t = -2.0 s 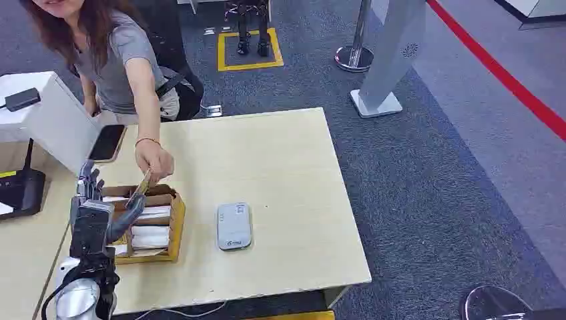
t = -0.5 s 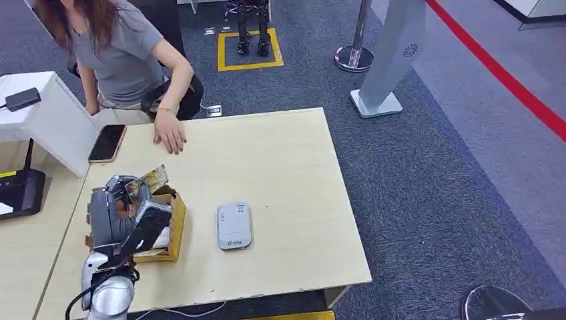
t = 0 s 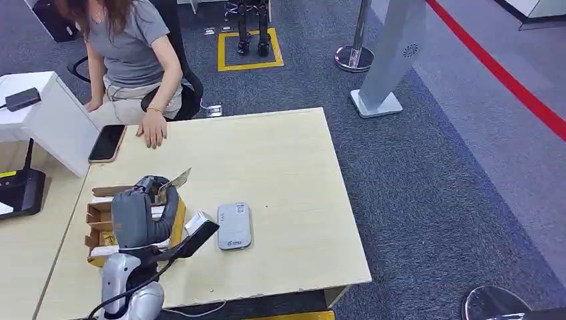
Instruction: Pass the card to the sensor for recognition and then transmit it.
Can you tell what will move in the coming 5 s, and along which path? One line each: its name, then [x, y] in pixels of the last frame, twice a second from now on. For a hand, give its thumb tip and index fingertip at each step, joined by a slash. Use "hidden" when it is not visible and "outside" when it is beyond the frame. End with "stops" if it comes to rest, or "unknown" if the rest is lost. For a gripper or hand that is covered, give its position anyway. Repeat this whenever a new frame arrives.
yellow patterned card: [175, 182] hidden hidden hidden hidden [226, 227] [226, 224] [225, 222] hidden [95, 184] [74, 190]
robot hand: [172, 187]/[168, 182] [206, 204]/[206, 196] [218, 215]/[221, 208] [233, 226]/[238, 218] [239, 229]/[244, 222] [237, 228]/[242, 221] [232, 227]/[236, 220] [228, 220]/[232, 213] [195, 202]/[194, 194] [91, 193]/[83, 189] [71, 201]/[63, 197]
human hand on the right: [138, 135]/[149, 148] [137, 135]/[147, 148] [137, 135]/[147, 147] [137, 135]/[147, 147] [137, 135]/[147, 147] [137, 135]/[147, 147] [138, 135]/[148, 148] [141, 131]/[148, 145] [151, 112]/[146, 137] [118, 133]/[133, 157] [82, 173]/[75, 179]

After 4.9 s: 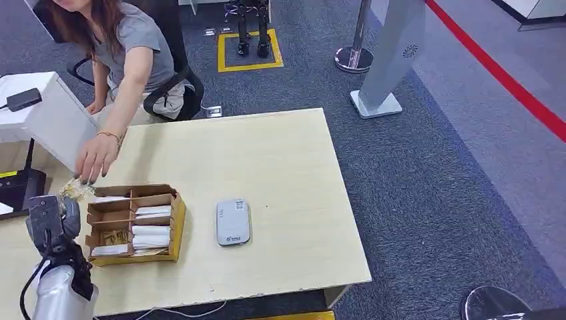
yellow patterned card: [75, 190] [72, 190] [87, 160] [144, 141] stops
robot hand: [72, 201]/[64, 197] [71, 201]/[62, 197] [85, 199]/[29, 182] [81, 207]/[8, 201] [70, 233]/[3, 253] [75, 250]/[12, 227] [111, 263]/[76, 216] [132, 273]/[110, 222] [137, 274]/[120, 223] [148, 266]/[135, 215] [153, 265]/[141, 215]
human hand on the right: [83, 171]/[76, 178] [78, 179]/[72, 183] [95, 145]/[90, 150] [140, 130]/[145, 139] [135, 137]/[138, 150] [134, 132]/[126, 136] [134, 130]/[123, 130] [134, 130]/[124, 130] [135, 130]/[125, 131] [136, 131]/[126, 132] [138, 133]/[131, 134]

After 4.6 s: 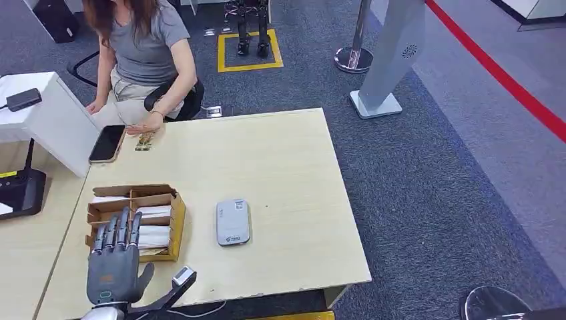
small white packet: [149, 252] [149, 252] [149, 252] [149, 252] [149, 252] [149, 251] [149, 249] [149, 248] [149, 243] [148, 240] hidden
robot hand: [150, 263]/[139, 213] [153, 266]/[142, 215] [156, 268]/[145, 217] [158, 268]/[148, 217] [158, 267]/[149, 216] [156, 263]/[148, 219] [153, 257]/[147, 224] [150, 251]/[145, 230] [150, 246]/[146, 232] [150, 244]/[147, 233] [137, 198]/[133, 189]
human hand on the right: [136, 131]/[126, 132] [139, 133]/[132, 134] [141, 136]/[137, 137] [148, 138]/[143, 138] [150, 139]/[144, 137] [149, 137]/[144, 137] [147, 135]/[146, 137] stops

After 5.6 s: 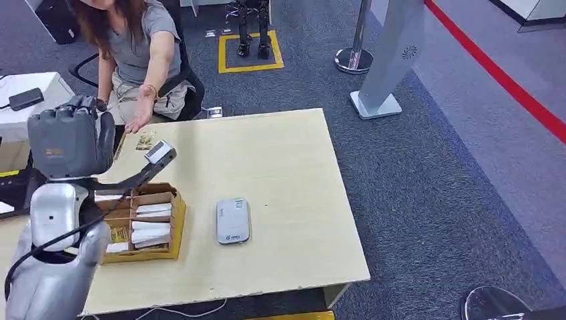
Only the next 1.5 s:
robot hand: [107, 114]/[99, 103] [98, 111]/[94, 98] [110, 118]/[102, 93] [120, 132]/[108, 80]
human hand on the right: [141, 95]/[126, 130] [104, 100]/[104, 110] [111, 93]/[105, 101] [151, 131]/[158, 139]

